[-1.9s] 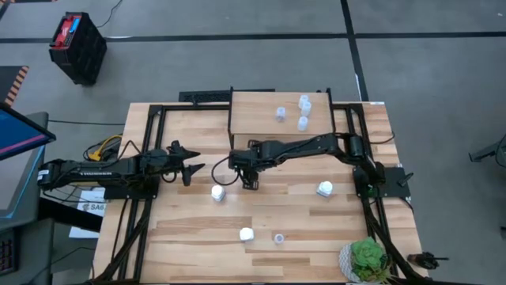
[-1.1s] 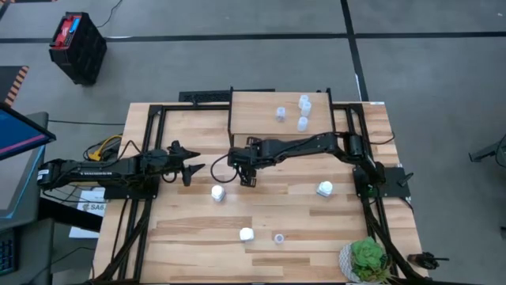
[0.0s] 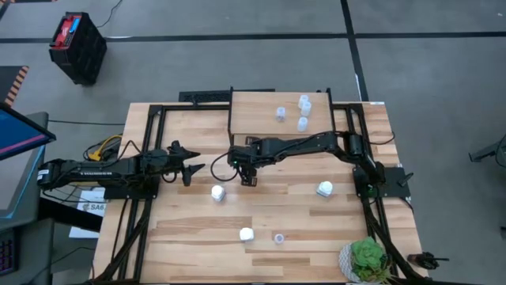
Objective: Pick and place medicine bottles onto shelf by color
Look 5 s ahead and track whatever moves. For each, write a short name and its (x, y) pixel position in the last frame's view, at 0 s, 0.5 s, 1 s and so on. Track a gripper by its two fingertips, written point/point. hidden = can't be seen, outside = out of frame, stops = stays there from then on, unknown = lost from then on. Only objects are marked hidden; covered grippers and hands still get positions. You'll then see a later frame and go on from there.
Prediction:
small white bottle with pink label: hidden hidden hidden hidden hidden hidden (289, 157) (288, 142) (286, 126) (284, 121) (283, 119)
robot's right gripper: (244, 169)/(245, 159) (244, 170)/(246, 160) (246, 177)/(248, 167) (245, 183)/(246, 173) (243, 182)/(244, 174) (248, 167)/(250, 161) (284, 160)/(289, 155) (280, 134)/(287, 133) (281, 121)/(288, 121) (281, 114)/(289, 115) (278, 113)/(288, 114)

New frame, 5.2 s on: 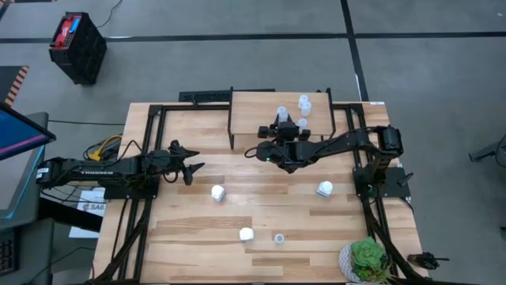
robot's right gripper: (278, 113)/(289, 114) (277, 113)/(290, 114) (269, 111)/(283, 109) (268, 131)/(282, 123) (292, 207)/(300, 195) (280, 241)/(287, 228) (275, 239)/(281, 226) (279, 249)/(284, 235) (280, 247)/(284, 232) (279, 246)/(282, 231) (277, 245)/(280, 230)

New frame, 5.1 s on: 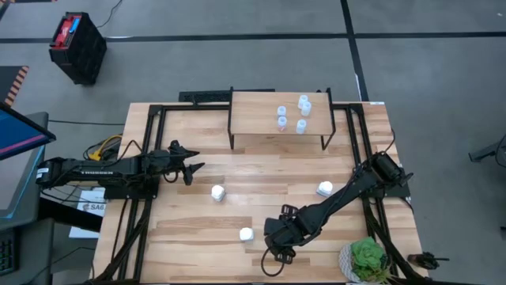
robot's right gripper: (277, 246)/(279, 230) (278, 246)/(279, 230) (277, 249)/(278, 234) (275, 241)/(276, 231) (273, 204)/(274, 197) (260, 129)/(263, 123) (270, 94)/(274, 90) (273, 99)/(277, 95) (274, 101)/(280, 96) (273, 102)/(281, 94) (281, 91)/(289, 83)

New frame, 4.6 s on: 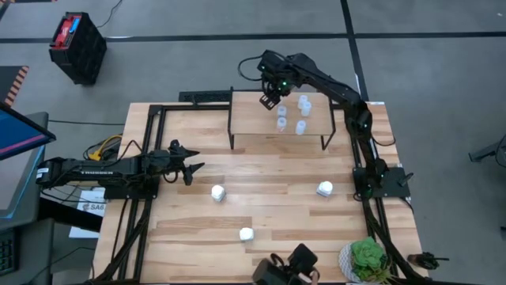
small white bottle with blue label: (300, 127) (300, 127) (300, 127) (300, 127) hidden hidden hidden (305, 119) stops
robot's right gripper: (273, 100)/(281, 92) (285, 90)/(292, 83) (310, 121)/(314, 111) (306, 141)/(313, 135) (289, 139)/(294, 135) (294, 128)/(299, 125) (289, 127)/(293, 124) (279, 138)/(283, 134) (276, 133)/(280, 129) (276, 133)/(280, 130) (294, 165)/(296, 159)

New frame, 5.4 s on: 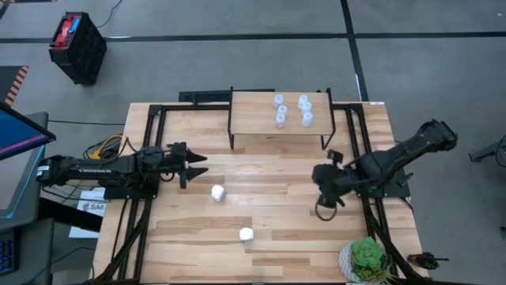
large white medicine bottle: hidden hidden (325, 189) (325, 189) (325, 189) (320, 183) (302, 168) (287, 154) (286, 153) (280, 153) (276, 153)
robot's left gripper: (208, 159)/(208, 168) (206, 148)/(208, 158) stops
robot's right gripper: (313, 181)/(315, 175) (315, 175)/(316, 169) (323, 160)/(324, 155) (329, 181)/(330, 180) (338, 199)/(338, 199) (330, 189)/(330, 189) (308, 174)/(308, 174) (309, 163)/(309, 163) (298, 151)/(299, 150) (277, 159)/(277, 158) (287, 158)/(287, 158)

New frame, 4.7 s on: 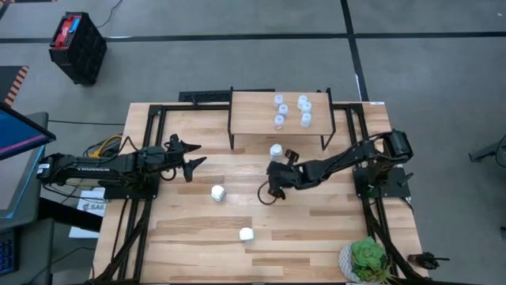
large white medicine bottle: (276, 153) (276, 153) (269, 154) (249, 161) stops
large white medicine bottle: (247, 235) (247, 235) (247, 235) (247, 235) (247, 235) (247, 235) (247, 235) (247, 235) (247, 235) (247, 220) (248, 200)
robot's right gripper: (272, 168)/(272, 168) (288, 150)/(288, 149) (277, 148)/(277, 148) (253, 169)/(253, 169) (256, 165)/(256, 165) (247, 167)/(247, 167) (248, 189)/(248, 189) (252, 245)/(252, 245) (235, 252)/(235, 251) (243, 237)/(243, 236) (243, 206)/(243, 206)

